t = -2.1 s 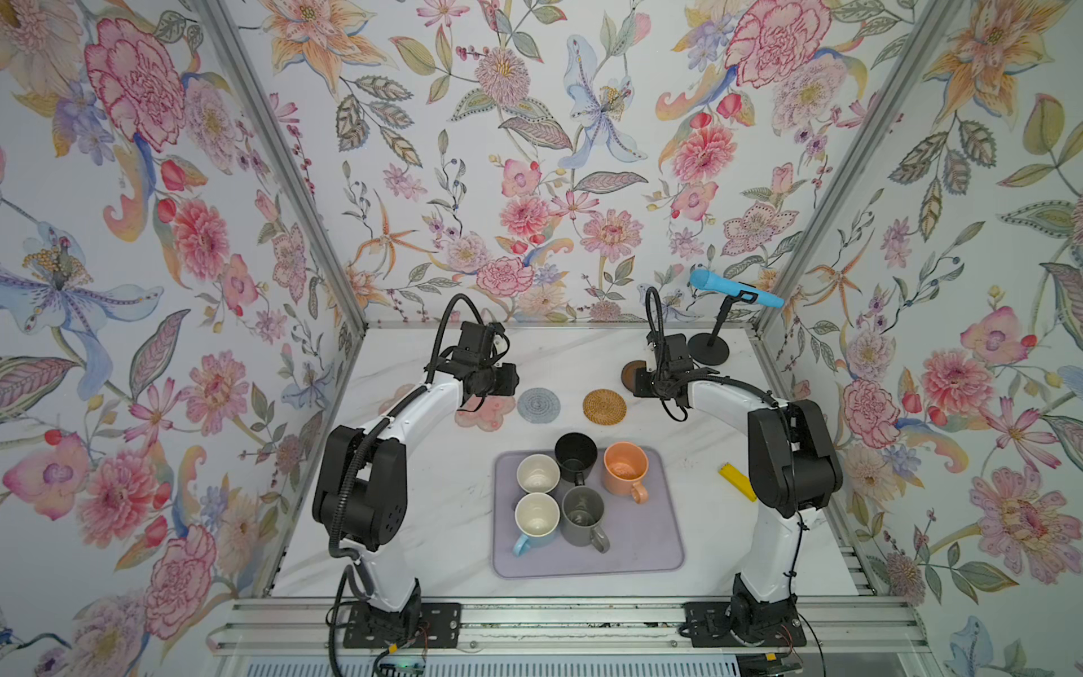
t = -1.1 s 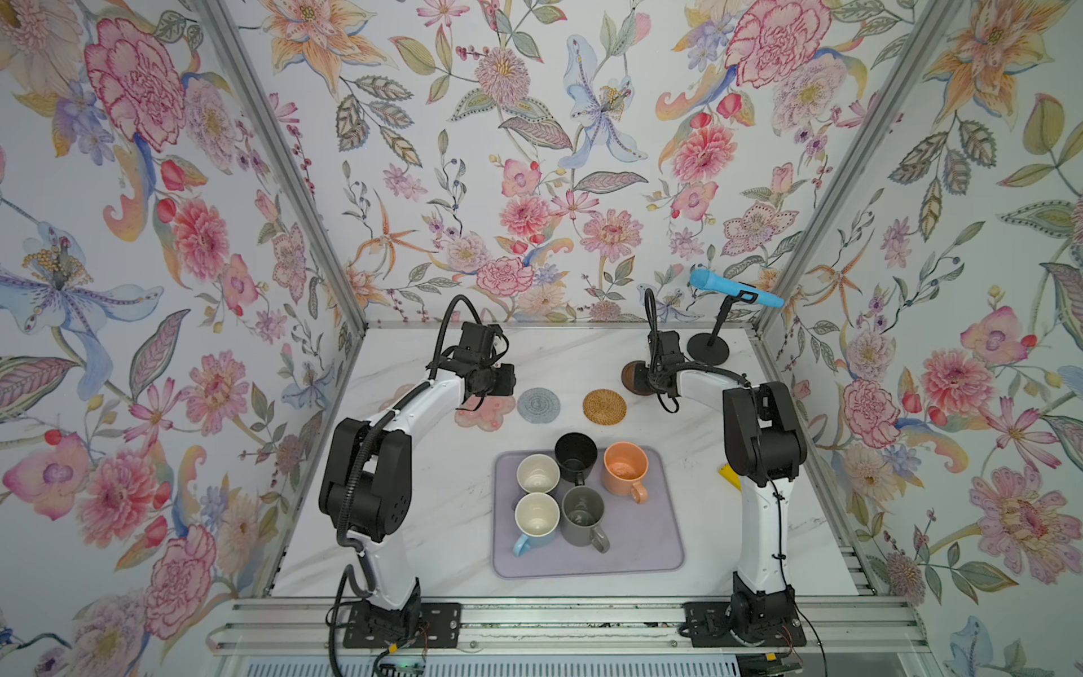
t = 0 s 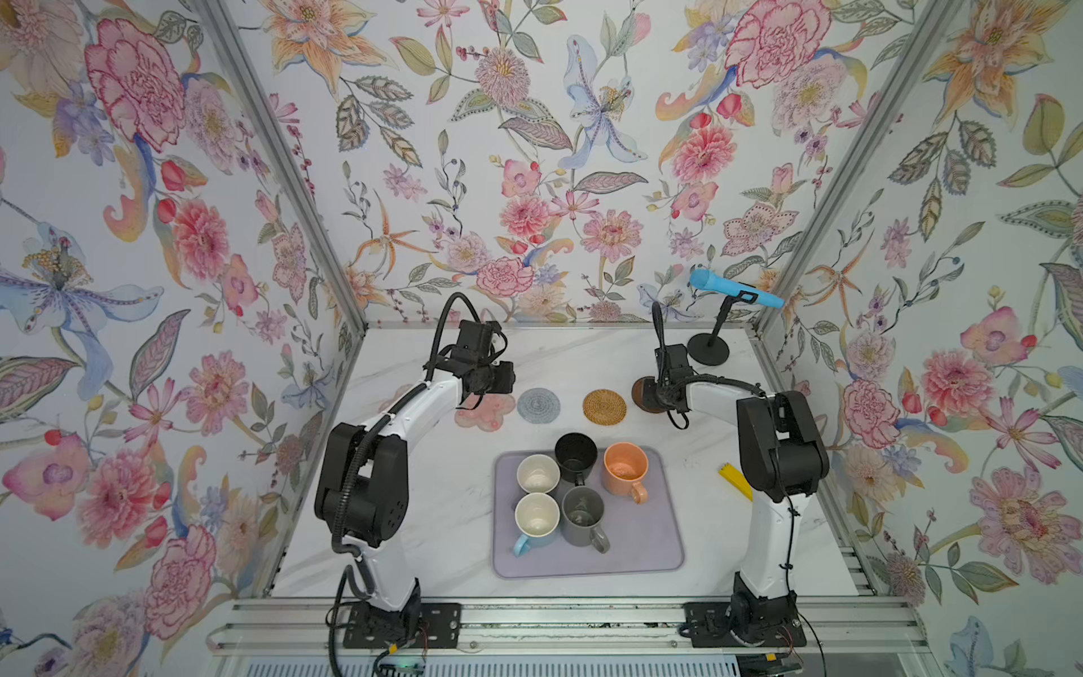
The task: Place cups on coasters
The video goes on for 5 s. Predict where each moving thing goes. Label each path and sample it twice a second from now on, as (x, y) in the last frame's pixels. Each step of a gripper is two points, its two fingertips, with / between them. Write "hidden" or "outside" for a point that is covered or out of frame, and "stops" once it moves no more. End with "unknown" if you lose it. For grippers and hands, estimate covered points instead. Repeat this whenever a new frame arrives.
dark brown round coaster: (652, 394) (660, 403) (666, 407) (669, 409) (670, 410) (669, 410) (666, 408) stops
left gripper: (514, 381)/(508, 371) (513, 379)/(506, 369) (510, 381)/(503, 370) (509, 381)/(503, 371) (508, 381)/(502, 371) (508, 381)/(501, 371) (507, 381)/(500, 371) (506, 381)/(499, 371) (498, 393)/(492, 379) (489, 437)/(486, 421) (484, 452)/(484, 433)
right gripper: (652, 399)/(652, 389) (662, 408)/(662, 398) (666, 412)/(666, 402) (667, 411)/(667, 400) (668, 411)/(668, 400) (665, 411)/(665, 399) (661, 407)/(661, 394) (659, 403)/(659, 390) (660, 372)/(662, 359) (662, 393)/(663, 376) (658, 418)/(660, 399)

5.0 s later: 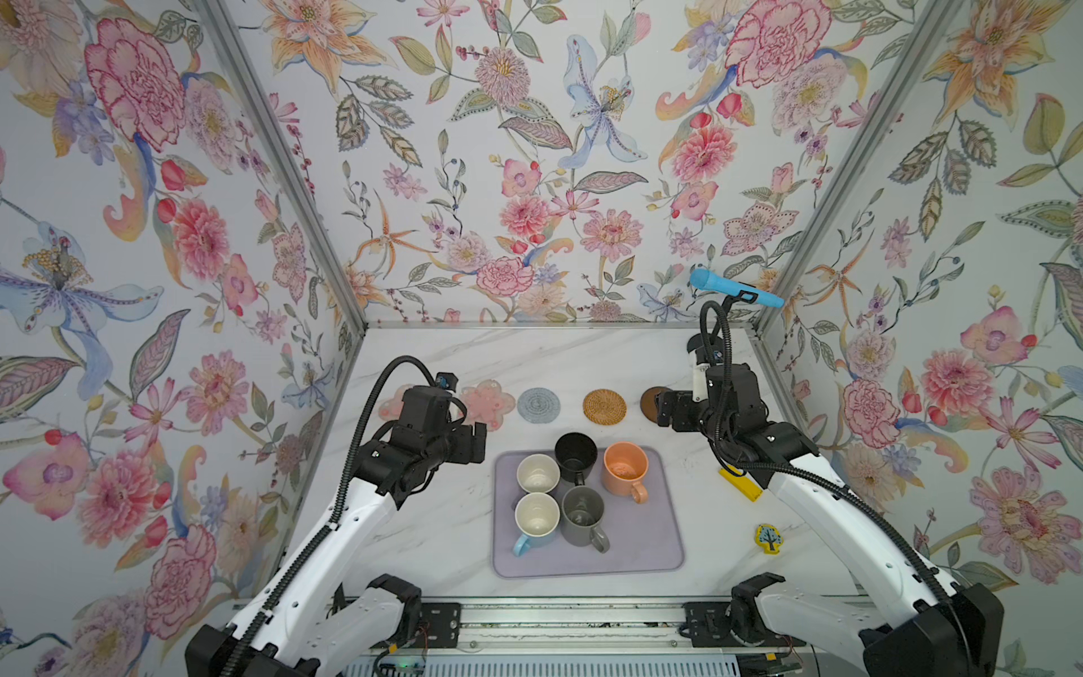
left gripper: (484, 452)/(484, 433) (482, 486)/(489, 464) (490, 519)/(499, 498) (499, 542)/(507, 524) (506, 553)/(512, 536) (522, 556)/(512, 542) (528, 554)/(515, 543) stops

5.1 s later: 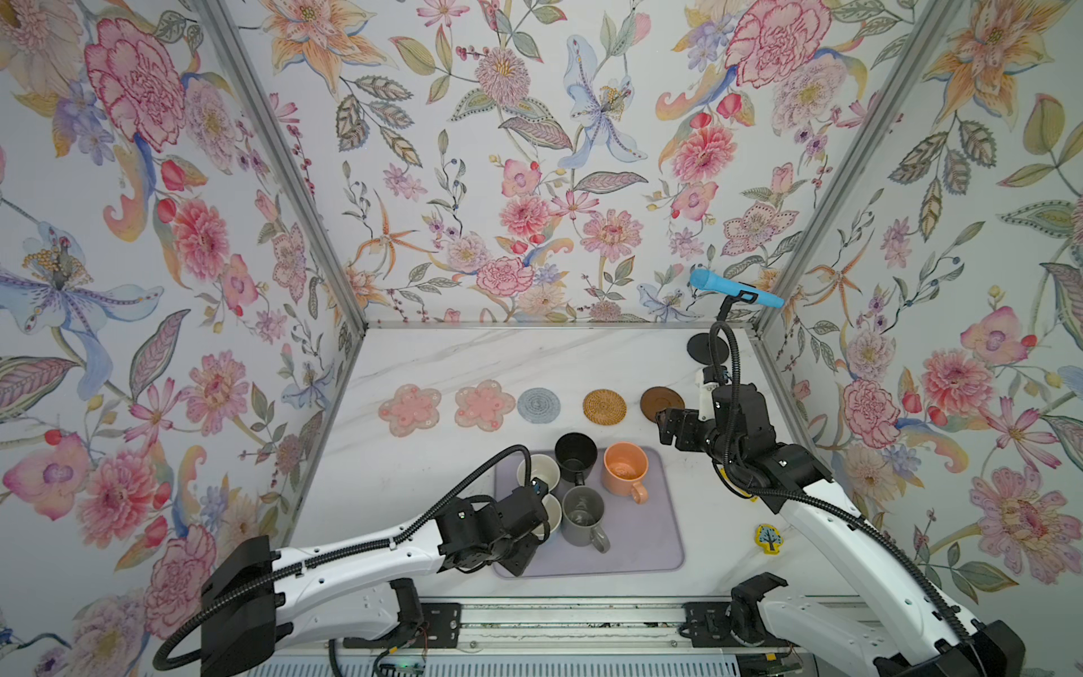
white mug with blue handle: (538, 520) (530, 523) (519, 520) (508, 511) (494, 498) (486, 489) hidden hidden hidden (418, 403) hidden
left gripper: (526, 548)/(520, 543) (516, 552)/(509, 547) (506, 549)/(499, 544) (495, 540)/(488, 535) (483, 528)/(476, 523) (472, 511)/(465, 506) (456, 490)/(449, 486) (441, 469)/(433, 465) (432, 451)/(423, 448) (423, 434)/(414, 432) (417, 414)/(408, 413)
right gripper: (662, 438)/(660, 418) (660, 437)/(659, 416) (657, 436)/(655, 416) (653, 434)/(649, 414) (649, 426)/(644, 407) (646, 415)/(643, 397) (645, 412)/(642, 393) (645, 408)/(641, 390) (650, 403)/(647, 385) (656, 398)/(652, 381) (658, 391)/(655, 375)

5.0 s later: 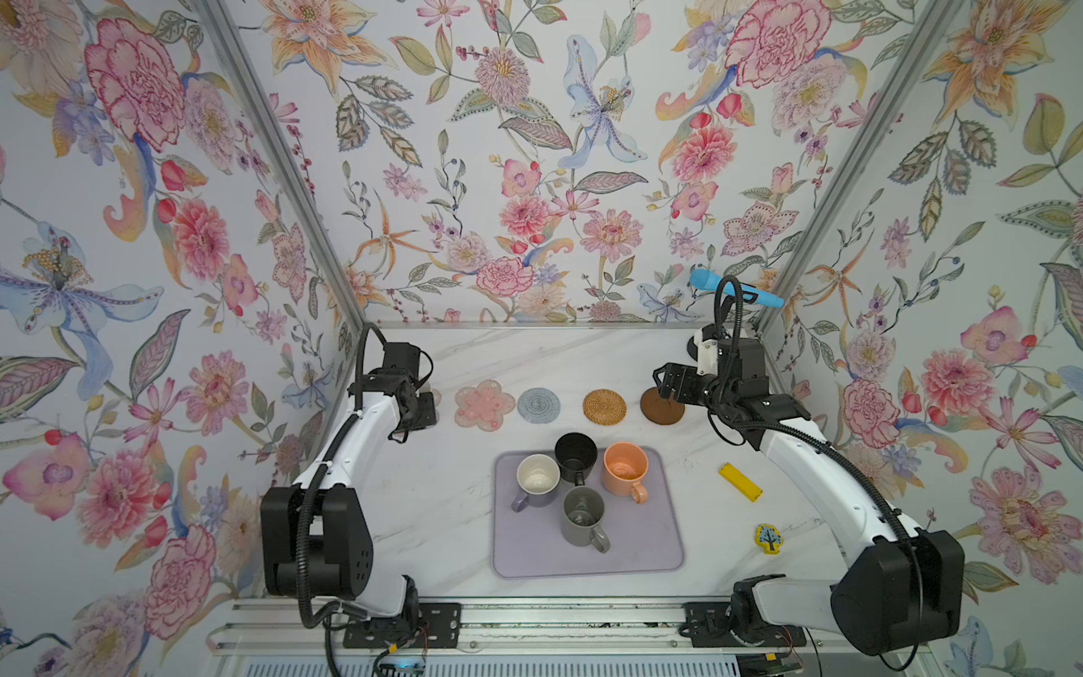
right gripper: (658, 391)/(655, 374) (656, 380)/(651, 364) (655, 377)/(648, 362) (655, 377)/(648, 362) (652, 376)/(646, 359) (646, 378)/(639, 361) (638, 386)/(624, 369) (643, 394)/(630, 376) (648, 403)/(636, 384) (652, 409)/(640, 390) (653, 410)/(641, 392)

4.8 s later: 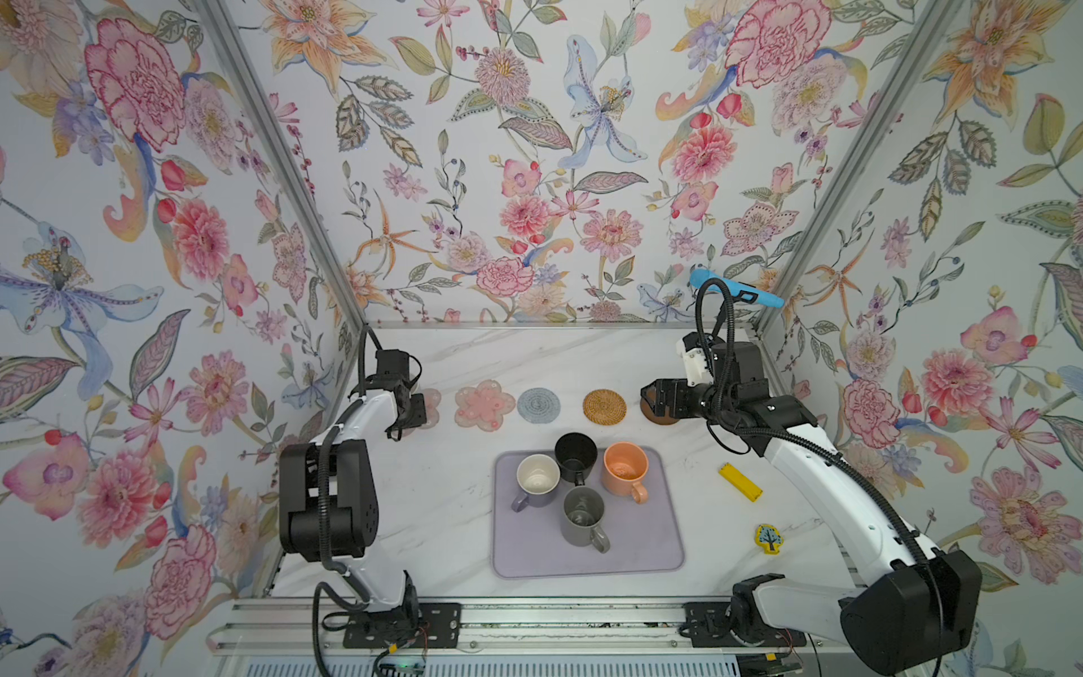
left gripper: (408, 416)/(399, 415) (409, 416)/(396, 415) (411, 416)/(395, 415) (411, 412)/(394, 409) (427, 413)/(414, 401) (447, 423)/(438, 408) (459, 438)/(450, 421) stops
right gripper: (653, 410)/(641, 391) (653, 411)/(641, 393) (654, 415)/(643, 395) (658, 421)/(646, 401) (659, 437)/(646, 416) (658, 459)/(642, 435) (654, 479)/(639, 456) (650, 499)/(638, 479) (643, 505)/(637, 487) (637, 503)/(642, 490) (635, 498)/(645, 491)

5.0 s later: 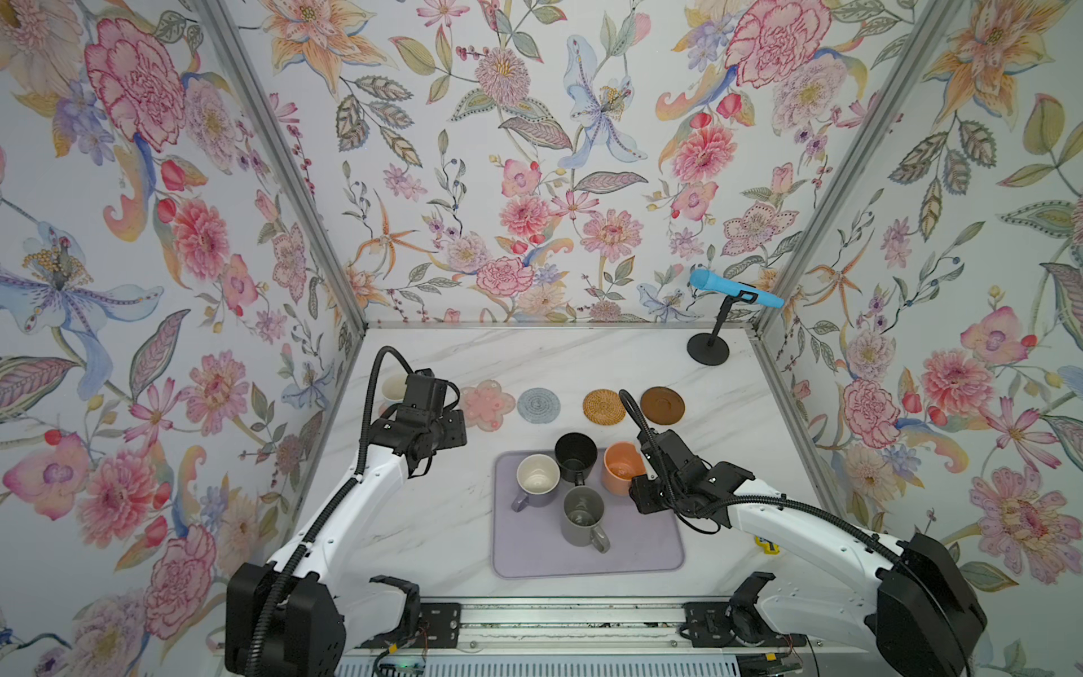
orange mug: (626, 471) (626, 471) (628, 467) (632, 467) (635, 463) (641, 453) (651, 436) (660, 416) (666, 406) (668, 396) (670, 394)
left gripper: (465, 435)/(457, 418) (465, 435)/(457, 418) (465, 435)/(457, 418) (465, 435)/(457, 418) (465, 435)/(457, 418) (464, 435)/(456, 418) (464, 435)/(455, 418) (465, 433)/(459, 416) (468, 425)/(460, 408) (470, 418)/(463, 402) (470, 414)/(464, 398)
right gripper: (635, 498)/(645, 491) (636, 496)/(643, 491) (636, 494)/(643, 491) (640, 494)/(647, 491) (643, 491)/(650, 487) (648, 482)/(655, 479) (657, 464)/(663, 461) (665, 443)/(672, 440) (671, 431)/(677, 427) (672, 419)/(679, 415) (672, 415)/(679, 412)

